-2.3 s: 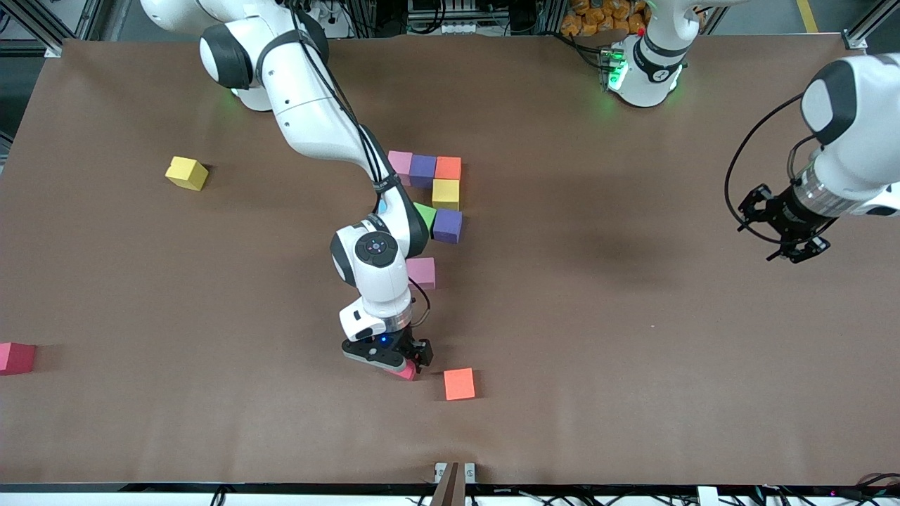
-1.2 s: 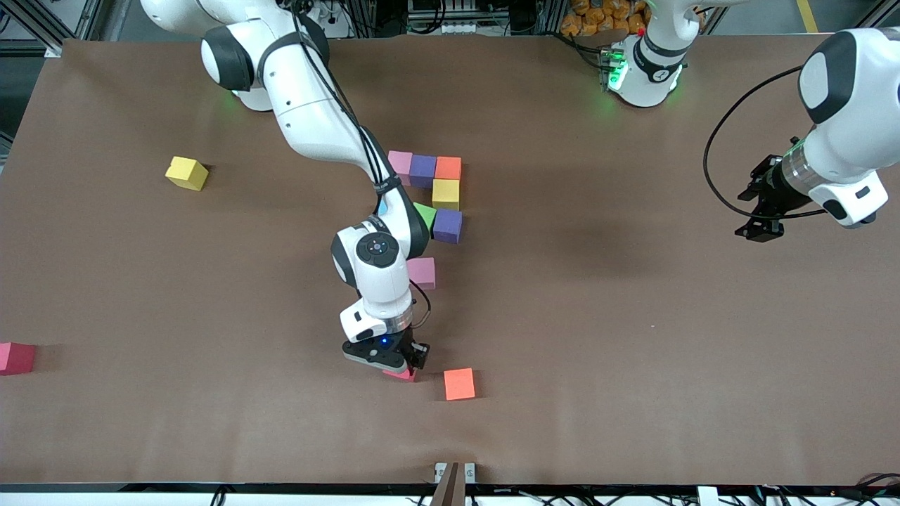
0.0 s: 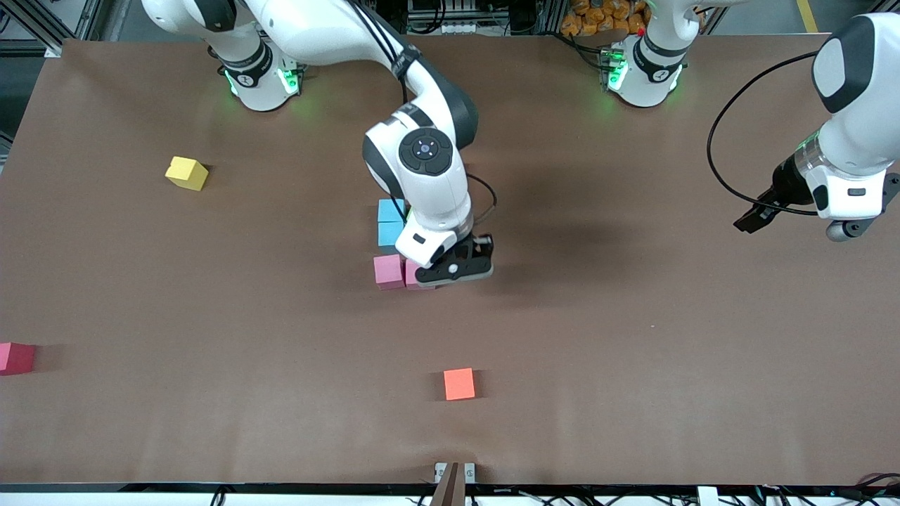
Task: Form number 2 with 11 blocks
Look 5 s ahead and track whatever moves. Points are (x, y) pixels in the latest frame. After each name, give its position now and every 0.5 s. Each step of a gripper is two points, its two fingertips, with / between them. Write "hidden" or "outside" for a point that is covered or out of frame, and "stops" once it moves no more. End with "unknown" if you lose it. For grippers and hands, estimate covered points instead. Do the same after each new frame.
red block: hidden (458, 247) (461, 246) (462, 264) (468, 266) (457, 271) (451, 273) (449, 272) (447, 271) hidden hidden
robot's left gripper: (741, 226)/(763, 200) (738, 228)/(767, 209) (747, 220)/(781, 200) (724, 208)/(761, 191) (732, 199)/(775, 189) (756, 184)/(799, 173) (780, 184)/(821, 171) (762, 228)/(804, 218) (758, 226)/(803, 219) (752, 213)/(800, 209) (741, 198)/(790, 199)
robot's right gripper: (448, 274)/(473, 270) (450, 253)/(468, 236) (465, 254)/(471, 232) (466, 273)/(466, 252) (472, 273)/(471, 253) (465, 277)/(467, 256) (453, 283)/(454, 262) stops

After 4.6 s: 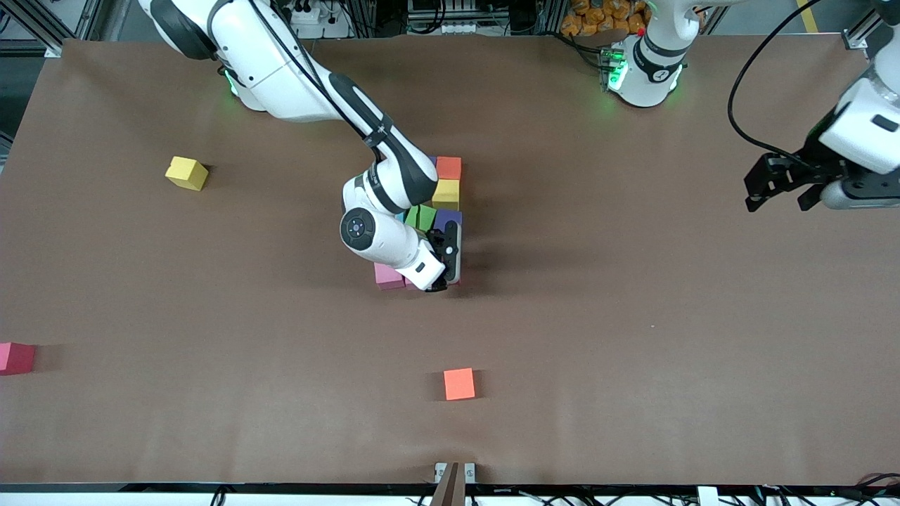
robot's left gripper: (748, 210)/(797, 208) (740, 197)/(790, 199) (733, 196)/(783, 198) stops

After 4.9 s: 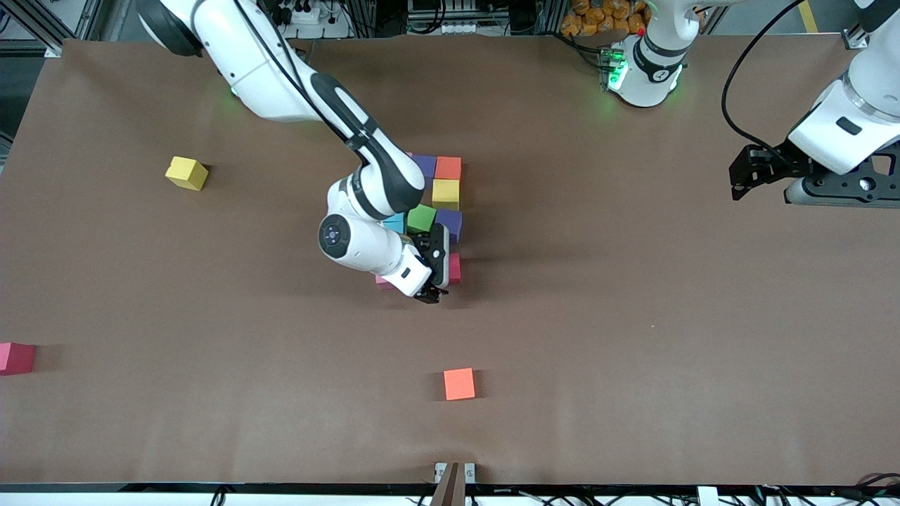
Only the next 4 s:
robot's left gripper: (733, 198)/(782, 200) (739, 200)/(788, 201) (762, 203)/(809, 202) (754, 203)/(802, 202) (744, 202)/(792, 202) stops
robot's right gripper: (445, 291)/(445, 254) (421, 276)/(424, 234) (274, 308)/(297, 270) (165, 312)/(204, 277) (81, 279)/(135, 254) (37, 209)/(96, 205) (34, 177)/(91, 190) (43, 172)/(102, 185) (43, 173)/(103, 182)

